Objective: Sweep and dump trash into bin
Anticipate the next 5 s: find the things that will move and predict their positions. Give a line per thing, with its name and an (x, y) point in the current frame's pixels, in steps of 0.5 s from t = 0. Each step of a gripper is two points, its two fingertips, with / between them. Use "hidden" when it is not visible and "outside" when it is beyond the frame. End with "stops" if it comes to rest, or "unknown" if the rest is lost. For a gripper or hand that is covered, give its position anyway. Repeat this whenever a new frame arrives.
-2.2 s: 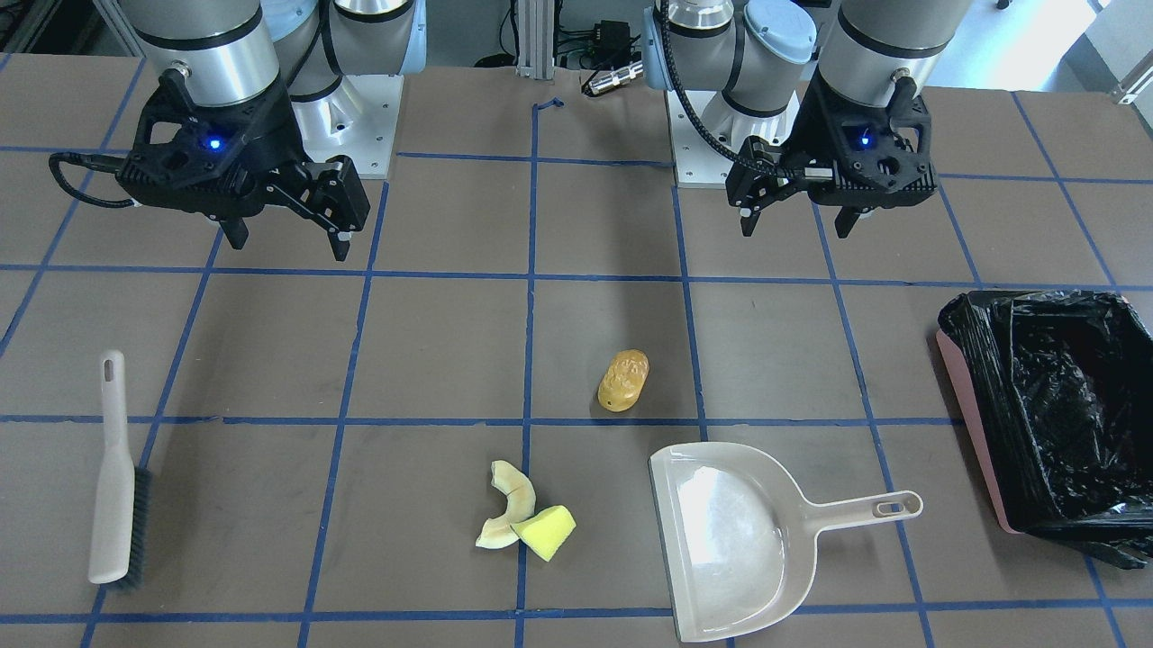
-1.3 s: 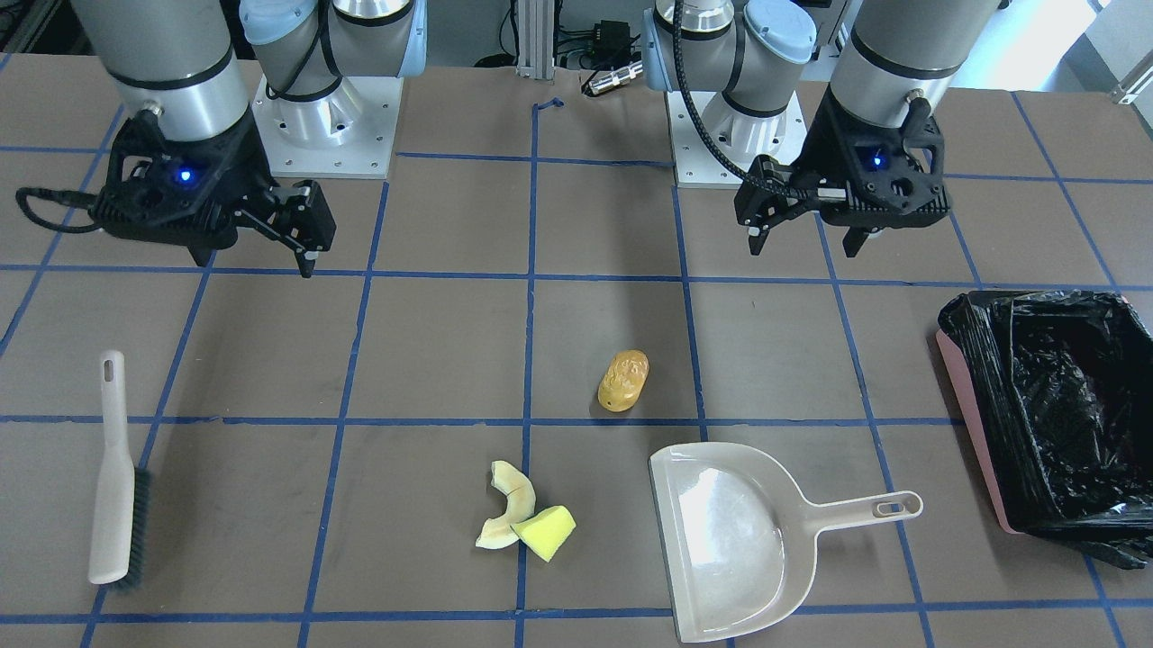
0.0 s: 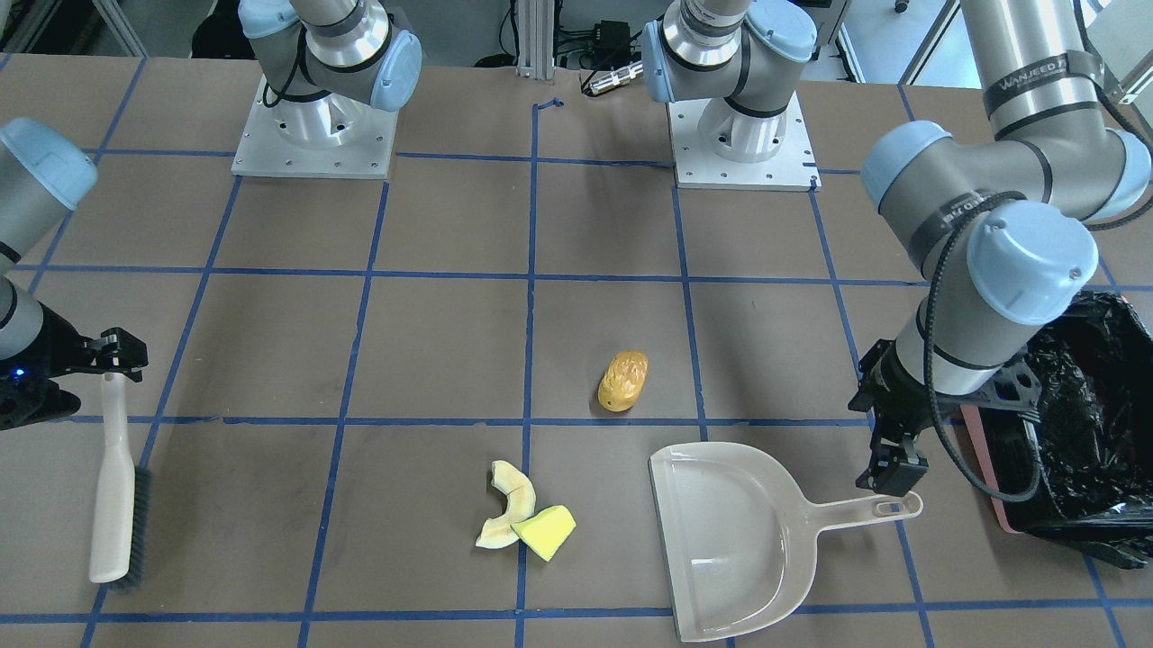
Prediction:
white hand brush: (115, 481) (115, 481) (115, 481) (115, 481) (209, 472) (308, 464) (407, 455) (481, 464) (536, 473) stops
white dustpan: (751, 535) (751, 535) (751, 535) (751, 535) (748, 538) (744, 541) (741, 545) (725, 548) (711, 551) stops
pale curved croissant: (510, 504) (510, 504) (510, 504) (510, 504) (510, 504) (510, 504) (510, 504) (544, 512) (584, 519) (627, 524) (670, 528)
yellow sponge piece: (544, 531) (544, 531) (544, 531) (544, 531) (544, 531) (544, 531) (544, 531) (574, 543) (609, 557) (645, 570) (682, 583)
robot's left gripper: (855, 413)/(863, 483) (882, 464)/(899, 536) (863, 485)/(884, 557) (858, 492)/(878, 564) (854, 496)/(872, 564) (856, 521)/(862, 546) (855, 529)/(860, 556) (822, 540)/(827, 567) (818, 541)/(822, 568) (819, 541)/(823, 568) (811, 535)/(816, 561)
robot's right gripper: (137, 376)/(60, 393) (152, 374)/(85, 390) (130, 380)/(103, 386) (130, 374)/(106, 377) (264, 361)/(241, 360) (388, 345)/(368, 340) (461, 347)/(442, 342) (500, 353)/(482, 349) (575, 379)/(556, 378) (649, 389)/(630, 392) (598, 376)/(578, 378)

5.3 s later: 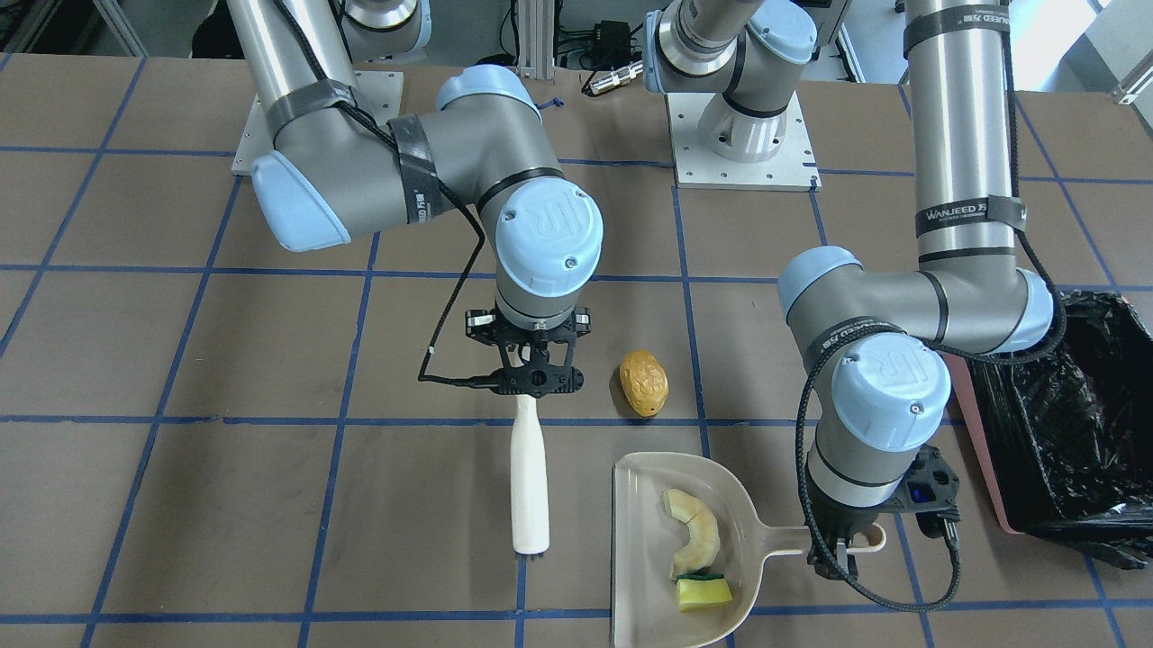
white hand brush: (528, 466) (502, 420) (476, 373) (456, 337) (456, 337) (470, 338) (487, 339) (504, 340) (542, 343) (587, 346) (643, 346)
white dustpan: (706, 547) (706, 547) (706, 547) (706, 547) (706, 547) (724, 514) (745, 474) (766, 434) (757, 398) (740, 366) (736, 378)
golden-brown bread roll: (643, 383) (643, 383) (643, 383) (643, 383) (643, 383) (643, 383) (643, 383) (643, 383) (643, 383) (647, 384) (690, 386)
pale curved croissant: (695, 531) (695, 531) (695, 531) (695, 531) (695, 531) (712, 500) (732, 462) (752, 425) (742, 390) (725, 361) (737, 369)
yellow sponge piece: (703, 590) (703, 590) (703, 590) (703, 590) (703, 590) (719, 557) (739, 516) (759, 476) (751, 439) (735, 408) (740, 420)
robot's left gripper: (812, 533)/(816, 560) (811, 533)/(816, 560) (812, 534)/(816, 561) (813, 534)/(817, 561) (813, 535)/(817, 562) (813, 534)/(817, 561) (853, 517)/(855, 544) (877, 447)/(877, 471) (849, 379)/(849, 400) (831, 370)/(833, 391) (829, 377)/(833, 397)
robot's right gripper: (535, 342)/(515, 342) (490, 276)/(471, 270) (514, 245)/(497, 236) (520, 243)/(504, 233) (521, 243)/(504, 234) (521, 243)/(505, 234) (525, 247)/(509, 238) (550, 249)/(533, 241) (585, 242)/(568, 236) (636, 263)/(619, 261) (670, 257)/(653, 259)

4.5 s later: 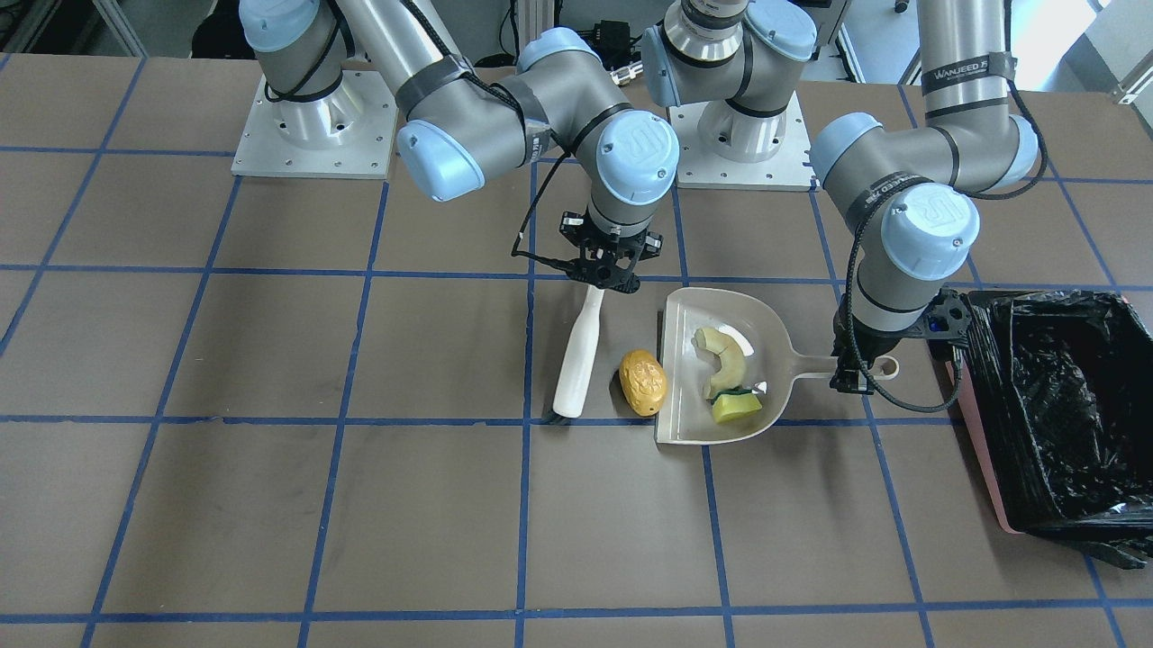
white hand brush: (582, 346) (638, 346) (650, 353) (552, 380) (379, 432) (205, 484) (165, 485) (126, 486) (121, 481) (130, 475) (141, 471)
white dustpan: (740, 365) (736, 377) (731, 381) (743, 369) (831, 359) (920, 349) (1021, 344) (1122, 340) (1142, 388) (1140, 430) (1141, 430)
golden-brown bread roll: (643, 383) (686, 386) (710, 384) (717, 375) (802, 371) (887, 367) (999, 362) (1112, 356) (1133, 391) (1107, 393) (1067, 340)
pale curved croissant: (724, 360) (736, 369) (740, 370) (750, 357) (838, 350) (925, 344) hidden hidden hidden hidden hidden
yellow sponge piece: (735, 407) (739, 419) (738, 423) (747, 416) (836, 417) (925, 418) hidden hidden hidden (1149, 466) hidden
robot's left gripper: (831, 369)/(834, 389) (829, 377)/(832, 397) (824, 375)/(827, 396) (812, 364)/(814, 385) (873, 374)/(875, 398) (1042, 365)/(1047, 391) outside outside outside outside outside
robot's right gripper: (630, 262)/(613, 259) (670, 257)/(653, 259) (645, 261)/(628, 262) (543, 286)/(524, 283) (385, 328)/(363, 323) (256, 372)/(233, 369) (167, 384)/(144, 382) (155, 382)/(132, 382) (162, 377)/(140, 377) (161, 377)/(138, 376) (171, 377)/(125, 376)

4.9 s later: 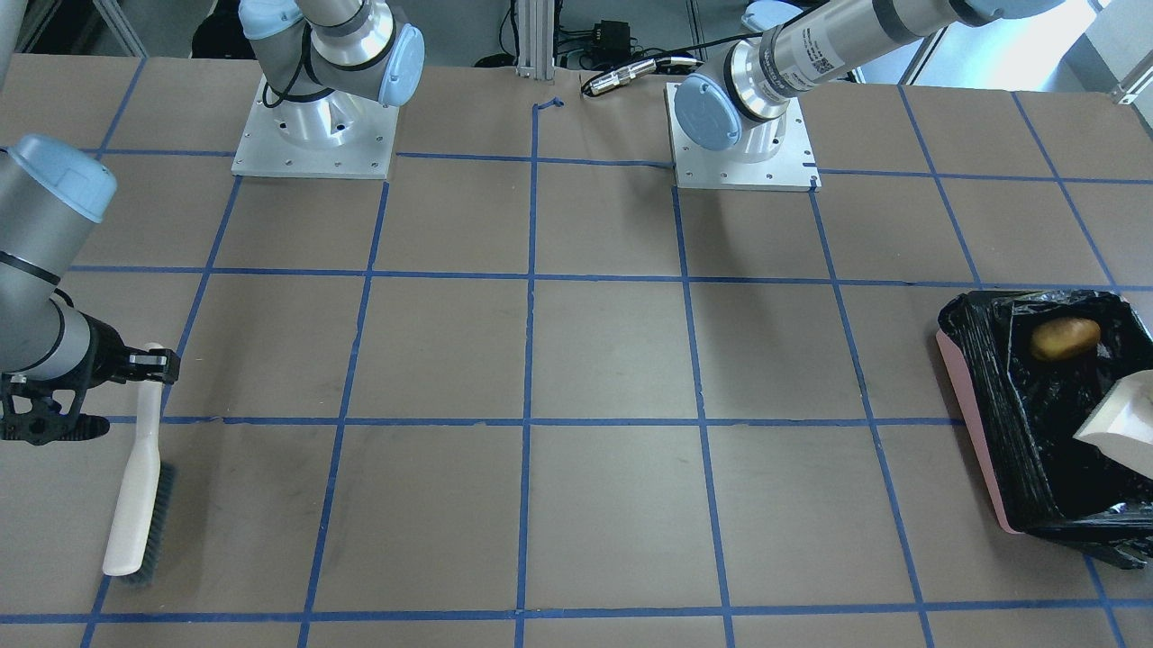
white dustpan: (1142, 432) (1138, 425) (1134, 418) (1131, 412) (1124, 410) (1086, 406) (1048, 403) (947, 437) (841, 488) (777, 526) (763, 531)
golden-brown bread roll: (1065, 337) (1072, 350) (1080, 362) (1086, 373) (1086, 373) hidden hidden hidden hidden (1086, 373) (1086, 373)
yellow sponge piece: hidden hidden hidden hidden (1080, 476) (1075, 467) (1069, 459) stops
robot's left gripper: outside outside outside outside outside outside outside (1055, 467)/(1058, 492) (951, 490)/(958, 516) (889, 514)/(896, 540) (866, 514)/(873, 539)
robot's right gripper: (170, 377)/(127, 376) (173, 376)/(120, 375) (168, 379)/(109, 377) (132, 378)/(46, 374) (96, 346)/outside (197, 326)/(96, 314) (328, 300)/(232, 284) (330, 276)/(231, 260) (339, 257)/(242, 247) (352, 281)/(256, 276) (343, 253)/(245, 247)

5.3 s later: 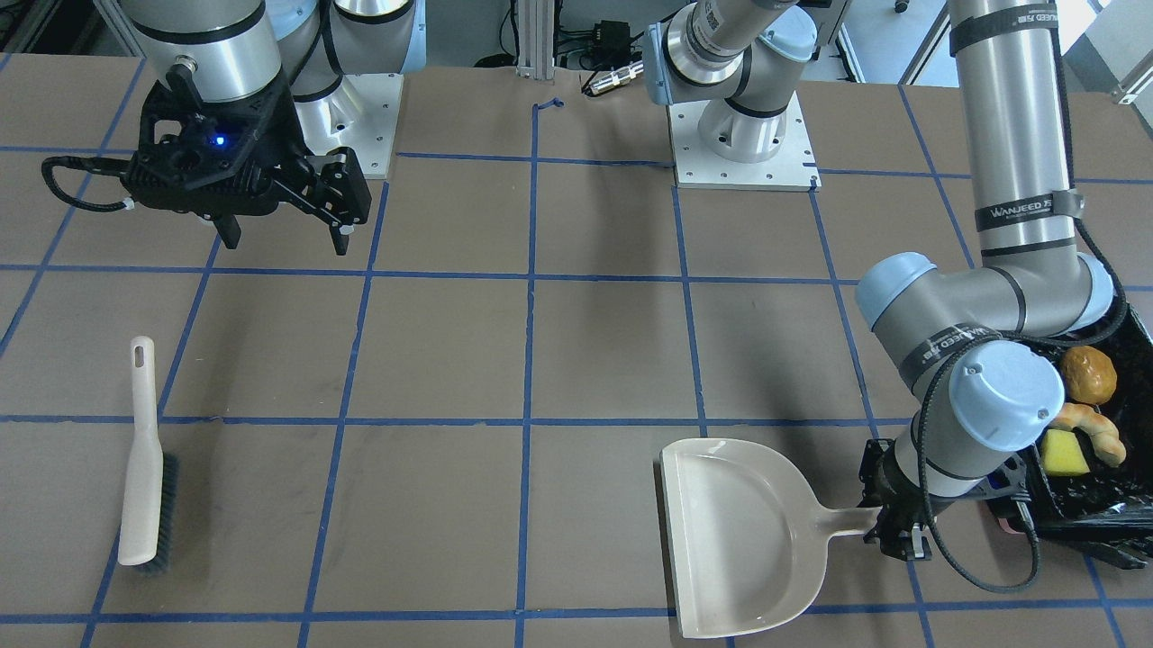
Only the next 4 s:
robot's left gripper: (863, 514)/(871, 539) (862, 513)/(869, 538) (862, 514)/(868, 539) (860, 510)/(868, 543) (862, 494)/(870, 552) (902, 462)/(867, 514) (895, 391)/(819, 423) (832, 321)/(747, 341) (813, 280)/(725, 282)

